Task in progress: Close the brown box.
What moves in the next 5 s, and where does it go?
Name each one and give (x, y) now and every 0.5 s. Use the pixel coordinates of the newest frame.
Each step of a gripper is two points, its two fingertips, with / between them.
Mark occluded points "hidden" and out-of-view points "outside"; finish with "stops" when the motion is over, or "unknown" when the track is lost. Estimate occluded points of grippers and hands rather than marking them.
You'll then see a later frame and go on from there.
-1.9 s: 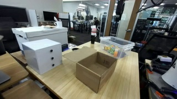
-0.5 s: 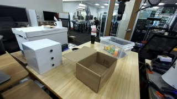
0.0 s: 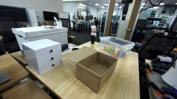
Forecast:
gripper: (123, 20)/(123, 20) (120, 20)/(120, 20) (108, 26)/(108, 26) (100, 31)/(98, 32) (93, 34)/(89, 35) (84, 37)/(78, 38) (80, 38)/(73, 39) (81, 38)/(74, 39) (81, 39)/(74, 40) (84, 43)/(78, 45) (83, 44)/(77, 45)

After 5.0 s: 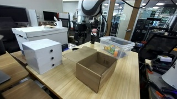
brown cardboard box: (92, 67) (92, 67) (92, 67) (92, 67) (94, 68) (95, 68) (94, 67) (95, 66) (96, 66) (97, 67) (97, 67)
gripper: (83, 44)/(77, 45) (80, 45)/(74, 47) (76, 48)/(71, 49) (75, 50)/(73, 51) (77, 53)/(77, 53) (78, 49)/(78, 49) (77, 46)/(76, 46) (77, 42)/(77, 42) (83, 42)/(83, 42) (88, 41)/(88, 41) (90, 42)/(90, 42)

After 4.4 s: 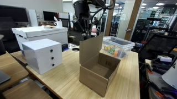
gripper: (87, 41)/(87, 41) (90, 42)/(90, 42) (90, 43)/(90, 43) (83, 38)/(83, 38) (84, 36)/(83, 36) (83, 29)/(83, 29) (75, 12)/(75, 12) (77, 1)/(77, 1) (79, 7)/(77, 6) (86, 35)/(82, 36) (89, 41)/(85, 42)

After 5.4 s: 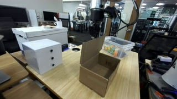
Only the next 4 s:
brown cardboard box: (98, 67) (99, 70) (99, 73) (99, 73) (99, 74) (99, 74) stops
gripper: (94, 42)/(92, 43) (103, 44)/(103, 44) (110, 51)/(110, 51) (112, 59)/(112, 59) (112, 66)/(112, 66) (113, 69)/(113, 69) (109, 60)/(109, 60) (106, 47)/(106, 46) (102, 29)/(103, 26)

